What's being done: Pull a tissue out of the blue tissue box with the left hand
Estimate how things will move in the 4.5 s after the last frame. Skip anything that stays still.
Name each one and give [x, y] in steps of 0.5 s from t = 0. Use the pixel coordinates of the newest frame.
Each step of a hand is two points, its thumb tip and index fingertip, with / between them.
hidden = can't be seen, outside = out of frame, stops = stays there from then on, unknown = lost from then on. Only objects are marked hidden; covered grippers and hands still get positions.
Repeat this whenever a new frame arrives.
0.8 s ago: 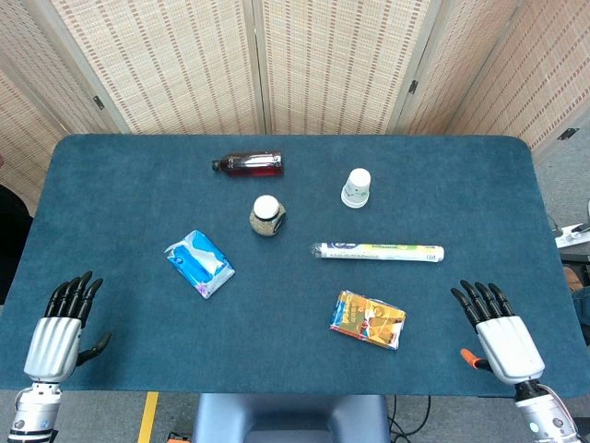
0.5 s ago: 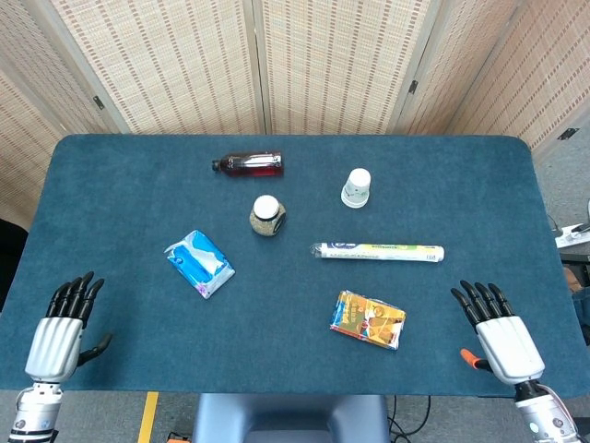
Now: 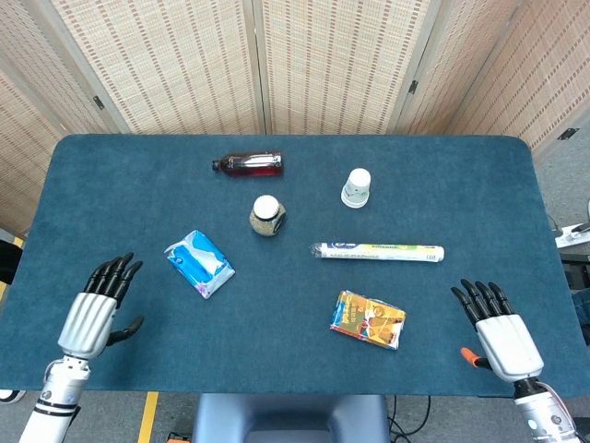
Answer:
blue tissue pack: [200, 264] [200, 264] [200, 264] [200, 264] [200, 264] [203, 266] [201, 270] [176, 276] stops
white tissue: [194, 257] [194, 257] [194, 257] [194, 257] [194, 257] [189, 251] [182, 246] [179, 257] [172, 244] [145, 251]
left robot hand: [142, 318]/[141, 262] [181, 299]/[194, 247] [199, 275]/[216, 230] [198, 260]/[208, 234] [196, 255]/[201, 240] [184, 244]/[189, 230] [169, 237]/[173, 222] [171, 252]/[175, 237] [156, 233]/[160, 223] [115, 248]/[121, 242]

